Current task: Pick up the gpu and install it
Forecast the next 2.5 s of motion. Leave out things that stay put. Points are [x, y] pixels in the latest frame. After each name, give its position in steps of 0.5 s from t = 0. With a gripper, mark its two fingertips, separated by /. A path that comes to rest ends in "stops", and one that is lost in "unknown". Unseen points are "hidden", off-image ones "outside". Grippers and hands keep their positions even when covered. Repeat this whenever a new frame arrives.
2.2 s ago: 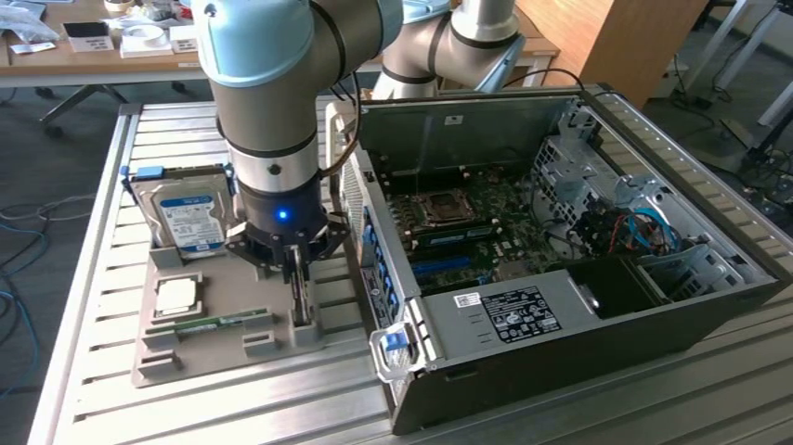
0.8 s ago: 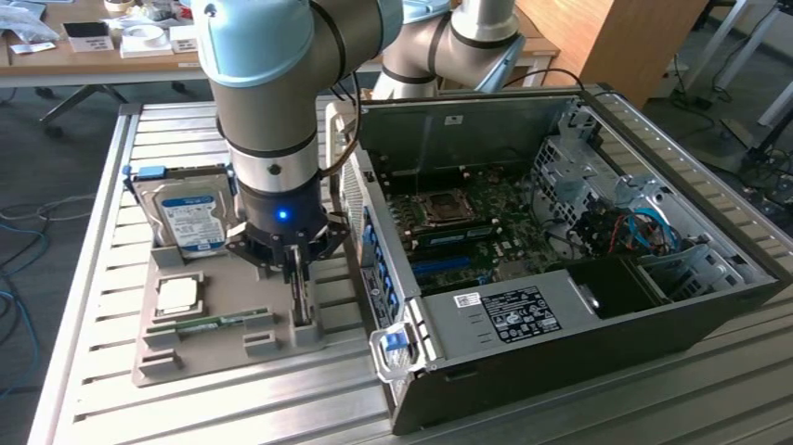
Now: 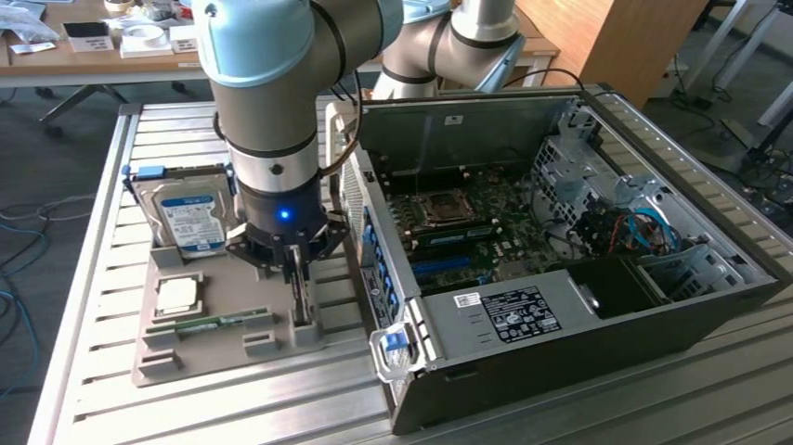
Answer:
graphics card: [299, 283] [298, 279] [298, 274] [297, 269] [296, 258] [294, 246]
gripper: [304, 275]/[290, 278] [304, 275]/[290, 277] [304, 270]/[289, 272] [303, 263]/[288, 265] [302, 253]/[287, 255] [301, 241]/[285, 243]

